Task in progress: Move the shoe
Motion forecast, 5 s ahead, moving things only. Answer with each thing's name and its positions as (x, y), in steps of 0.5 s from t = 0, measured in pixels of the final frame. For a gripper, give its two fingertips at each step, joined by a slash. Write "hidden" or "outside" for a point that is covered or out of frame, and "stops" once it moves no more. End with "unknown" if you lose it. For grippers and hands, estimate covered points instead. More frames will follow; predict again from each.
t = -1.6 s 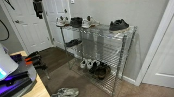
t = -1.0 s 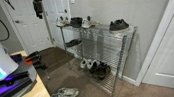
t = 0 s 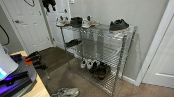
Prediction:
gripper: (54, 11)/(49, 12) (62, 10)/(57, 11) (60, 12)/(54, 12) (60, 15)/(55, 15) (60, 15)/(55, 15) (61, 18)/(57, 18) (61, 21)/(58, 21) (63, 18)/(59, 18) (65, 17)/(61, 17) (65, 18)/(62, 19) (65, 20)/(62, 21)

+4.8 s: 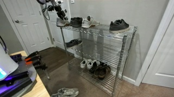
white sneaker with brown sole: (63, 22) (63, 22) (62, 22) (63, 20) (64, 15) (65, 9) (71, 6) (76, 5) (77, 5) (82, 7) (89, 9)
gripper: (65, 20)/(62, 20) (64, 22)/(62, 22) (62, 23)/(61, 23) (61, 22)/(60, 22) (60, 14)/(59, 14) (62, 8)/(62, 8) (68, 7)/(68, 7) (72, 6)/(72, 6) (72, 7)/(72, 7) (78, 9)/(77, 9) (85, 11)/(85, 11)

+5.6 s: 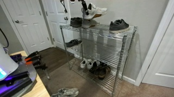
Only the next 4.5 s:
white sneaker with brown sole: (94, 12) (95, 16) (96, 17) (97, 16) (96, 17) (95, 20) (94, 24) (94, 25) stops
gripper: (88, 15)/(88, 15) (89, 18)/(89, 18) (90, 19)/(90, 19) (91, 17)/(91, 17) (91, 15)/(91, 16) (92, 14)/(92, 15) (92, 13)/(92, 14) (92, 13)/(92, 14) (91, 12)/(91, 14) (90, 10)/(90, 12)

